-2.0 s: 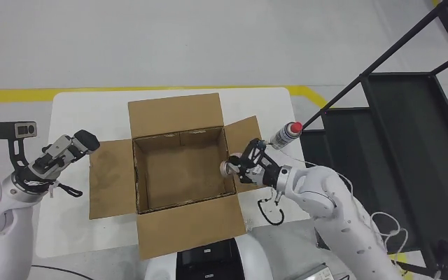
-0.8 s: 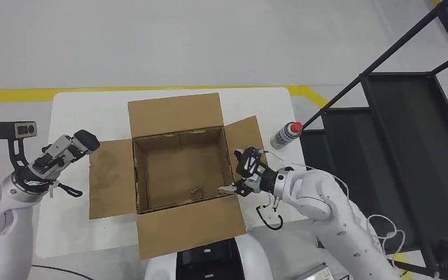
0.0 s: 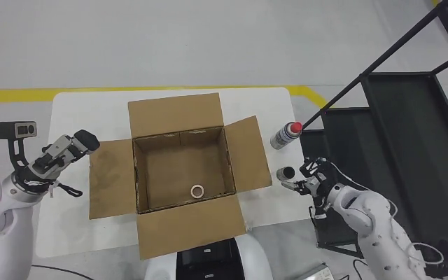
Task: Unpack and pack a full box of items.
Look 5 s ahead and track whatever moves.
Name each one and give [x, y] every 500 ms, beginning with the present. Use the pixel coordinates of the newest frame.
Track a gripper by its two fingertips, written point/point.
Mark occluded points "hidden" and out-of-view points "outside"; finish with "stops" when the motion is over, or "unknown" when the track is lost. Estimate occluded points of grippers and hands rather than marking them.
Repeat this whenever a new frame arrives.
short metal tube: [286, 174] [286, 174] [286, 173] [275, 172] [248, 171] [220, 170] [209, 170] [197, 166] [191, 162] stops
robot's right gripper: [281, 184]/[306, 160] [275, 183]/[300, 163] [276, 178]/[294, 165] [290, 170]/[300, 162] [282, 168]/[292, 153] [220, 177]/[228, 161] [206, 177]/[213, 161] [193, 171]/[201, 156] [186, 167]/[195, 155] [179, 176]/[199, 146] [221, 164]/[249, 127]

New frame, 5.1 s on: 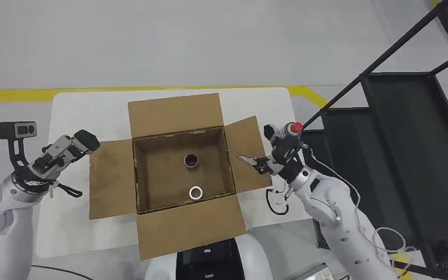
spray can with red cap: [286, 135] [286, 135] [286, 135] [286, 135] [286, 135] [292, 126] [283, 117] [242, 129] [207, 144] [172, 159] [168, 168]
robot's right gripper: [236, 159]/[266, 126] [246, 159]/[277, 128] [279, 146]/[313, 132] [273, 147]/[303, 139] [268, 137]/[298, 130] [276, 126]/[292, 123] [290, 110]/[308, 98] [219, 142]/[233, 122] [217, 143]/[231, 123] [169, 168]/[179, 144] [169, 182]/[175, 161]

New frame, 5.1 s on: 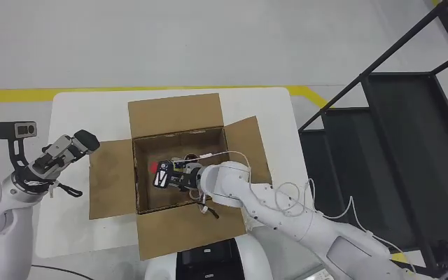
cardboard box: [183, 170] [183, 170] [183, 170] [183, 170] [186, 171] [185, 172] [184, 173] [184, 173] [184, 173] [184, 172] [182, 160]
spray can with red cap: [169, 170] [173, 178] stops
robot's left gripper: [96, 134]/[65, 140] [79, 134]/[52, 135] [78, 151]/[62, 140] [101, 144]/[74, 137] [135, 136]/[109, 130] [151, 140]/[138, 132] [148, 141]/[149, 137] [143, 133]/[137, 129] [115, 121]/[104, 115] [105, 114]/[95, 103] [98, 110]/[94, 99]
robot's right gripper: [170, 182]/[176, 161] [157, 194]/[170, 153] [174, 166]/[194, 124] [233, 119]/[256, 102] [257, 128]/[278, 122] [223, 165]/[233, 145] [196, 178]/[217, 157] [211, 175]/[228, 152] [245, 215]/[257, 191] [236, 240]/[239, 216] [230, 214]/[227, 194]

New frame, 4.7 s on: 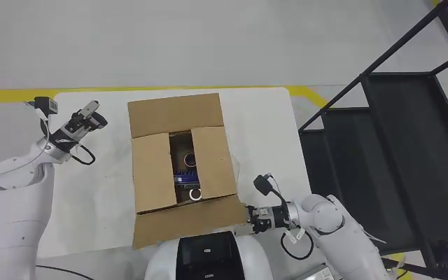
cardboard box: [184, 170] [181, 157] [181, 157] [182, 161] [184, 168] stops
clear packing tape strip: [240, 196] [239, 193] [239, 193] [239, 193] [239, 193] [239, 193] [239, 193] [239, 193] [239, 193] [239, 193] [237, 186]
robot's left gripper: [104, 114]/[95, 103] [105, 107]/[102, 94] [126, 100]/[113, 91] [130, 104]/[102, 100] [141, 140]/[109, 135] [152, 163]/[132, 154] [149, 162]/[138, 154] [149, 167]/[144, 160] stops
robot's right gripper: [235, 234]/[233, 212] [222, 208]/[221, 185] [214, 204]/[214, 180] [211, 191]/[216, 170] [208, 187]/[223, 168] [223, 184]/[240, 166] [225, 185]/[242, 166] [233, 208]/[249, 186] [232, 219]/[253, 188] [224, 218]/[249, 190] [227, 204]/[239, 193]

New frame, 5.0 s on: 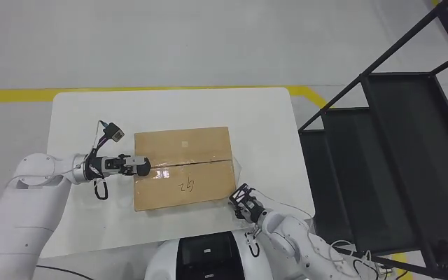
clear packing tape strip: [237, 186] [250, 174] [261, 164] [268, 165] [266, 159] [269, 165] [263, 171] [270, 171] [271, 173] [261, 177] [251, 181]
robot's right gripper: [227, 204]/[239, 193] [256, 181]/[256, 181] [277, 168]/[298, 158] [288, 165]/[324, 152] [277, 170]/[309, 146] [289, 167]/[322, 142] [271, 184]/[294, 154] [285, 184]/[307, 152] [292, 184]/[309, 149] [298, 180]/[320, 145] [272, 179]/[295, 146]

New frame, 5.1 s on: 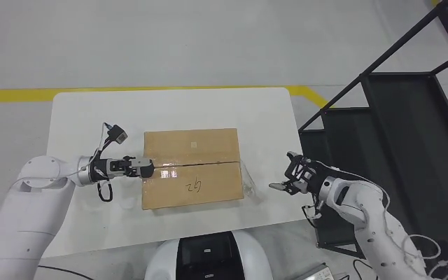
clear packing tape strip: [249, 181] [248, 180] [248, 177] [253, 168] [255, 164] [254, 163] [255, 159] [257, 155] [257, 153] stops
robot's right gripper: [268, 187]/[289, 153] [240, 189]/[261, 157] [238, 174]/[264, 146] [243, 161]/[276, 141] [254, 159]/[289, 144] [252, 164]/[285, 148] [251, 163]/[285, 148] [246, 154]/[281, 145] [257, 148]/[292, 143] [260, 160]/[295, 143] [248, 171]/[264, 165]

